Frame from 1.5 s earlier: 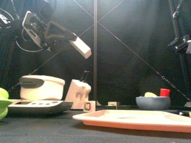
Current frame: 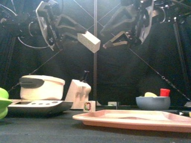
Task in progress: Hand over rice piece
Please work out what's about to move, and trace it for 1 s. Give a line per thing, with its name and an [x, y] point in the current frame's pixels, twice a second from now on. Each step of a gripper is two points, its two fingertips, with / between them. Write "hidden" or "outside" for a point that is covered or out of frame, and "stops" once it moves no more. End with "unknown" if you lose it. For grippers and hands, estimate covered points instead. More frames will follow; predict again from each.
right gripper: [102, 34]/[104, 47] [90, 35]/[94, 50] [86, 38]/[92, 50]

